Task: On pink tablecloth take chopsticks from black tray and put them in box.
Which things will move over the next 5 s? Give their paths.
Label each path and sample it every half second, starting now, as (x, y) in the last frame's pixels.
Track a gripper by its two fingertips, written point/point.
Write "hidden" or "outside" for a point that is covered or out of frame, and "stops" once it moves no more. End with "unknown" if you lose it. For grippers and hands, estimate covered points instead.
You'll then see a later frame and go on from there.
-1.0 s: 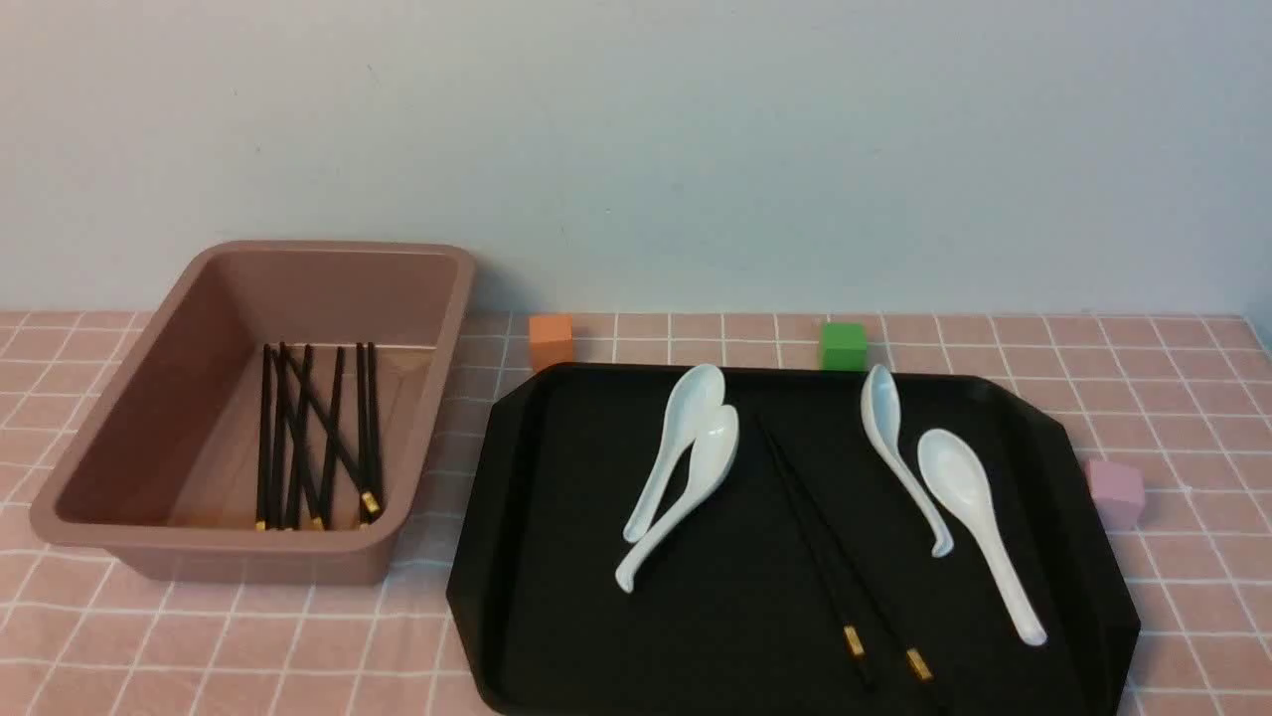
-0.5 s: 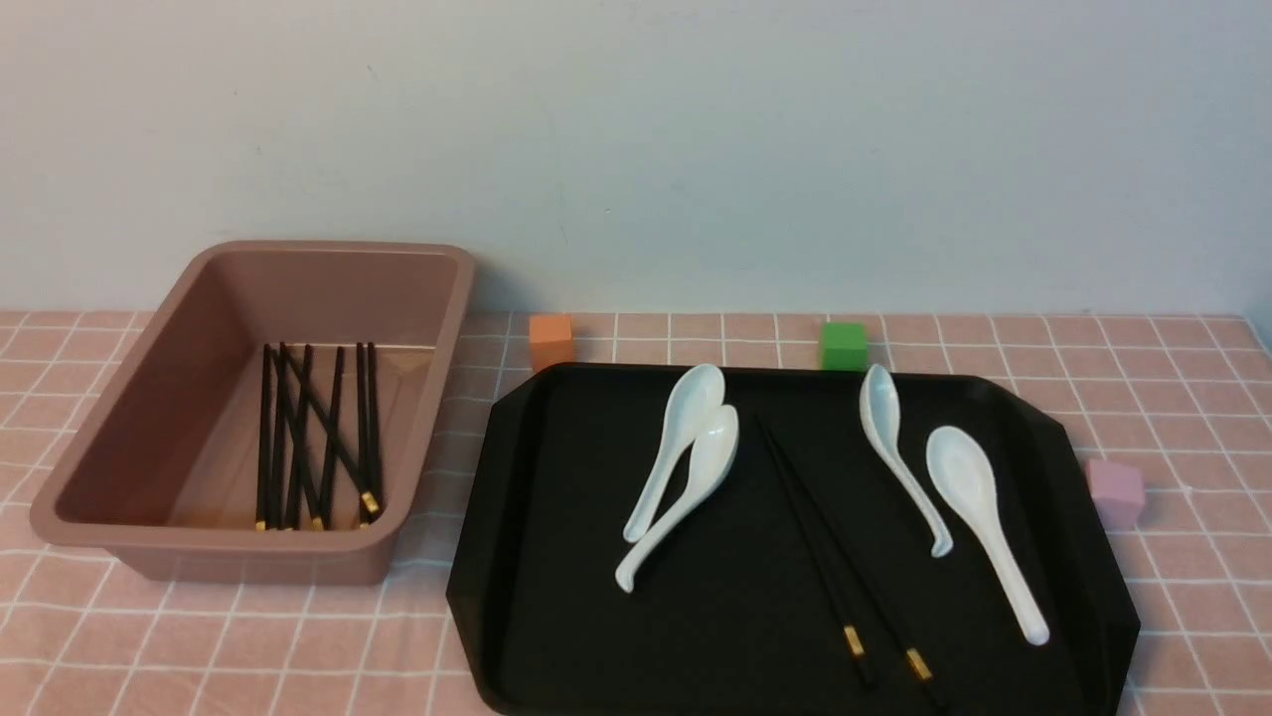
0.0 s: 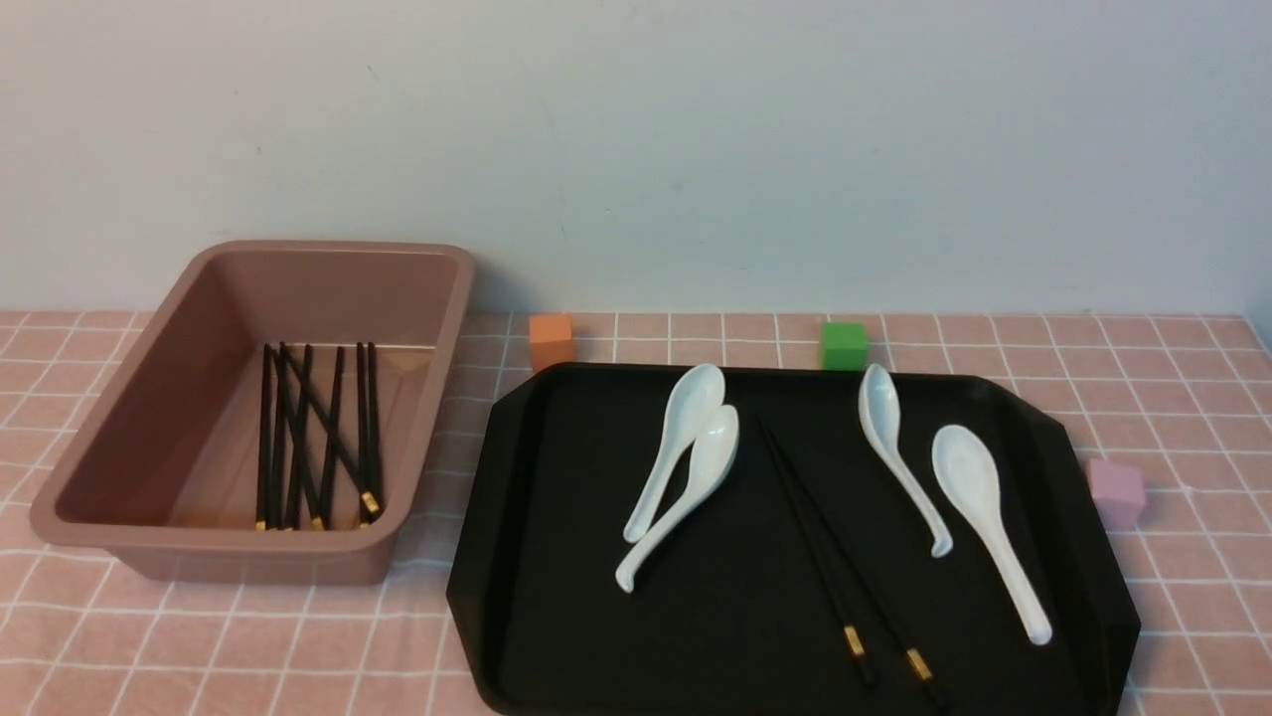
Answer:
black chopstick with gold band: (815, 553) (815, 553) (815, 553) (815, 553) (815, 553) (815, 553) (828, 549) (843, 511) (718, 378) (370, 282) (289, 401)
black chopstick with gold band: (855, 569) (855, 569) (855, 569) (855, 569) (855, 569) (855, 569) (846, 570) (861, 533) (737, 405) (386, 309) (300, 411)
robot's right gripper: outside outside outside (980, 616)/(1003, 611) (811, 609)/(893, 586) (812, 614)/(887, 599) (836, 608)/(856, 604) (874, 572)/(896, 566) (697, 407)/(721, 404) (328, 342)/(351, 339) (317, 368)/(370, 356)

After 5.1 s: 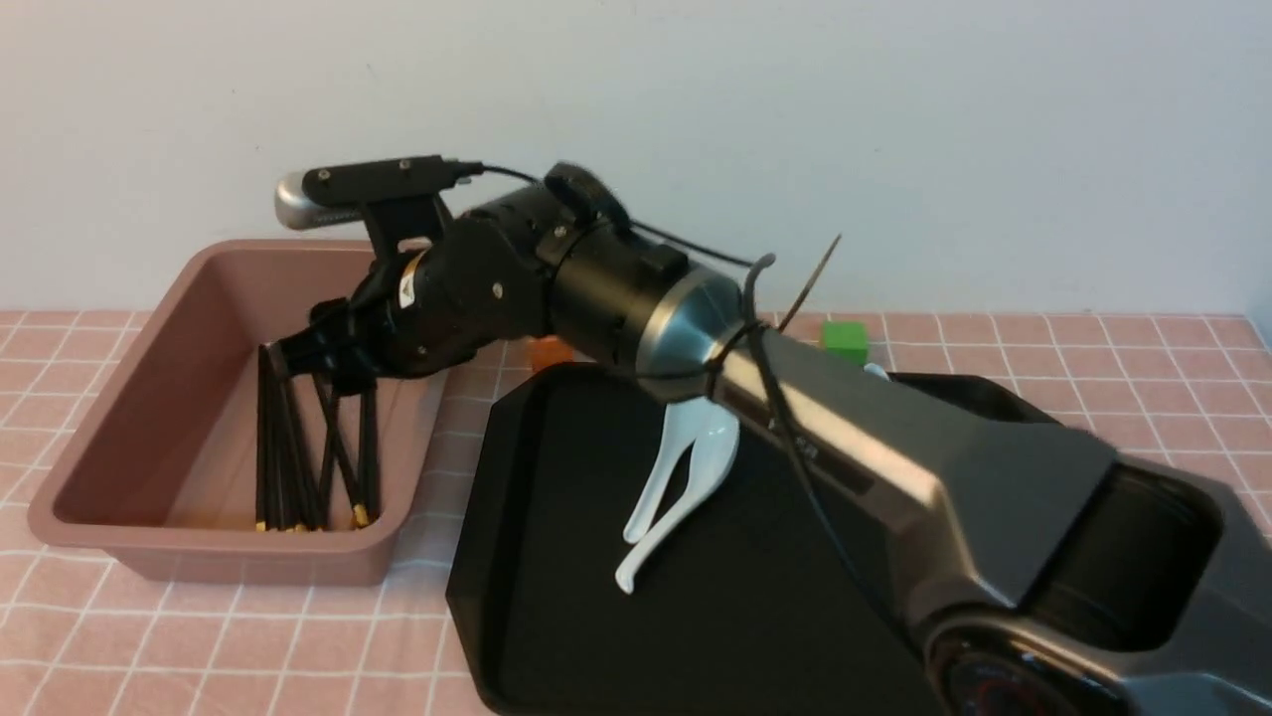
robot's right gripper: (325, 362)/(387, 347) (475, 138)/(493, 128) (745, 259)/(745, 259) (809, 306)/(810, 305) (1104, 521)/(1105, 521) outside outside stops

